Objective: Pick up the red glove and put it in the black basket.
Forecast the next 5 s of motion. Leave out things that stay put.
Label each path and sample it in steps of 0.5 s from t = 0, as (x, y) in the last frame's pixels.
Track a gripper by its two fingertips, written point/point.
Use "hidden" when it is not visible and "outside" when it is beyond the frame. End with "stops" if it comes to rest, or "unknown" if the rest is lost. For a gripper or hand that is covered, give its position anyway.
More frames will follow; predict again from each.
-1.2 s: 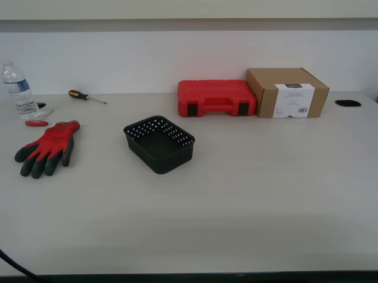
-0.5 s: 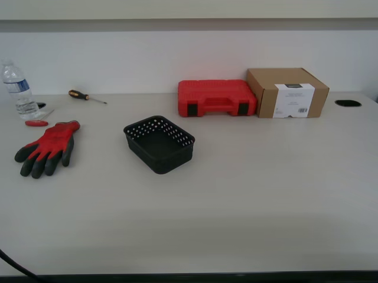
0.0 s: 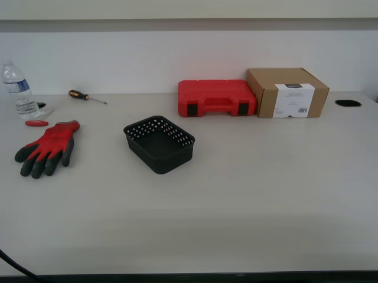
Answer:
red and black work glove: (50, 149) (50, 149) (50, 149) (50, 149) (50, 149) (50, 149) (50, 149) (52, 148) (60, 145) (78, 131) (107, 116)
robot's left gripper: outside outside outside outside (36, 10)/(37, 10) (38, 90)/(67, 92) (53, 126)/(64, 127) (43, 165)/(68, 164) (63, 166)/(65, 166) (67, 133)/(68, 133) (98, 132)/(100, 131)

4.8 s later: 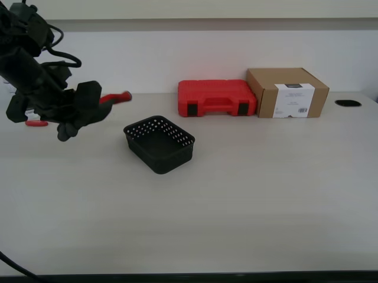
red and black work glove: (93, 114) (127, 119) (144, 127) (155, 116) (159, 118) (159, 132) stops
robot's left gripper: (83, 125)/(85, 125) (115, 132)/(116, 132) (128, 139)/(129, 140) (144, 112)/(146, 112) (136, 111)/(156, 114) (145, 90)/(150, 90) (140, 25)/(146, 25) (131, 25)/(157, 24) (135, 25)/(151, 24) (142, 25)/(144, 25) (138, 25)/(148, 25)

